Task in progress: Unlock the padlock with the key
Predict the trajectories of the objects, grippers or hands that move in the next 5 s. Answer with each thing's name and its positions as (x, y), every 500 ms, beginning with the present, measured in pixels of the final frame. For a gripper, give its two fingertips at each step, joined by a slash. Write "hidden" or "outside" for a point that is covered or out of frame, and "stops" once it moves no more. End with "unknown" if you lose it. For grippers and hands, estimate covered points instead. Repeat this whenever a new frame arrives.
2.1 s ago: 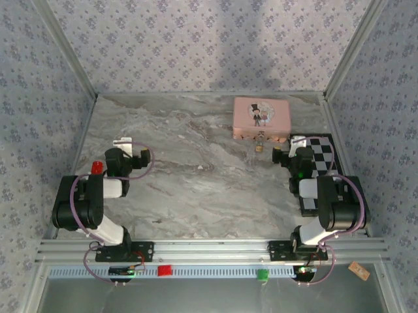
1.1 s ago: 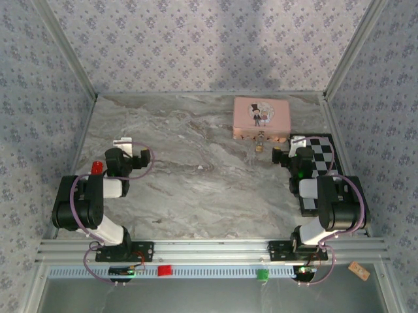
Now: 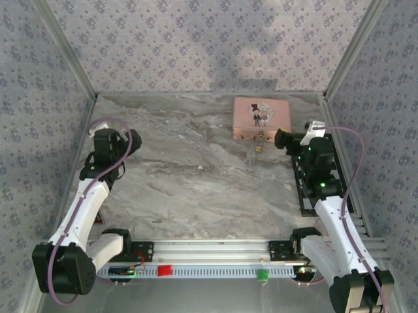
small metal key: (157, 221) (157, 221) (157, 221) (157, 221) hidden hidden hidden hidden hidden (221, 158) (213, 157)
robot's left gripper: (112, 148)/(132, 135) (121, 175)/(139, 160) (104, 186)/(122, 170) (95, 190)/(113, 172) (94, 191)/(112, 173) (95, 191)/(113, 174) (95, 191)/(113, 174) (102, 188)/(121, 172) (139, 169)/(156, 160) (179, 157)/(192, 153) (194, 153)/(206, 150)
robot's right gripper: (283, 129)/(307, 134) (251, 152)/(273, 153) (187, 195)/(204, 182) (164, 215)/(176, 203) (160, 218)/(167, 210) (160, 222)/(164, 217) (161, 221)/(163, 219) (175, 212)/(175, 212) (208, 162)/(208, 162) (227, 162)/(227, 162) (214, 157)/(214, 157)

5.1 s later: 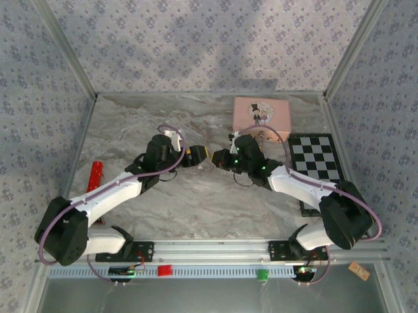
small metal key: (211, 156) (205, 158) (203, 158) (200, 156) (195, 151) (195, 145) (203, 142) (204, 140) (204, 141) stops
robot's left gripper: (194, 153)/(207, 150) (196, 153)/(205, 151) (198, 153)/(203, 152) (199, 152)/(199, 152) (191, 147)/(191, 147) (195, 146)/(195, 146) (204, 140)/(204, 140) (203, 139)/(204, 139) (202, 140)/(202, 140) stops
robot's right gripper: (212, 158)/(212, 158) (205, 160)/(205, 160) (203, 159)/(203, 159) (203, 160)/(203, 160) (205, 154)/(219, 157) (210, 149)/(218, 153) (207, 143)/(211, 147) (206, 141)/(207, 143) stops

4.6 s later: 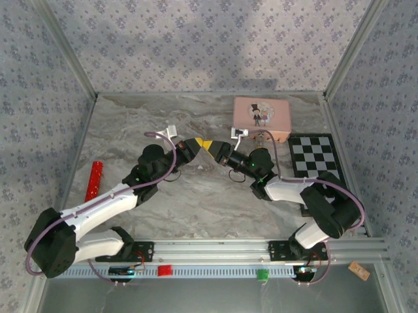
small metal key: (202, 142) (202, 143) (220, 148) (239, 153) (259, 158) (259, 160) stops
robot's left gripper: (201, 140)/(201, 140) (199, 141)/(199, 141) (196, 142)/(199, 140) (183, 133)/(199, 127) (208, 127)/(229, 124) (226, 114)/(246, 112) (227, 120)/(246, 118) (215, 126)/(233, 123) (222, 120)/(239, 117) (238, 140)/(253, 138) (255, 142)/(269, 142)
robot's right gripper: (204, 143)/(204, 144) (204, 144)/(204, 144) (203, 145)/(203, 145) (237, 140)/(237, 140) (261, 157)/(261, 157) (262, 160)/(262, 160) stops

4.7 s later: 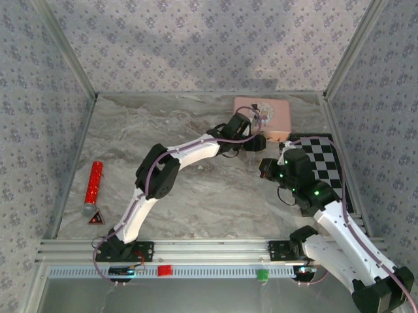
small metal key: (259, 162) (259, 163) (260, 163) (260, 163) (259, 163) (257, 164) (251, 168) (238, 182) (230, 182) (226, 178) (227, 174)
pink tin case: (262, 119) (262, 119) (262, 119) (255, 120) (219, 125) (182, 130) (175, 139) (181, 143) stops
robot's left gripper: (248, 144)/(262, 144) (254, 144)/(269, 145) (259, 146)/(268, 147) (261, 148)/(264, 148) (237, 153)/(240, 153) (185, 153)/(187, 152) (201, 170)/(203, 169) (209, 172)/(210, 171) (210, 171)/(211, 169) (211, 168)/(212, 166) (212, 167)/(213, 165)
robot's right gripper: (262, 162)/(262, 162) (263, 163)/(264, 163) (263, 163)/(264, 163) (263, 164)/(263, 164) (263, 164)/(263, 164) (261, 164)/(261, 164) (255, 167)/(255, 167) (240, 188)/(240, 188) (230, 185)/(230, 185) (227, 180)/(227, 181) (230, 174)/(230, 174)

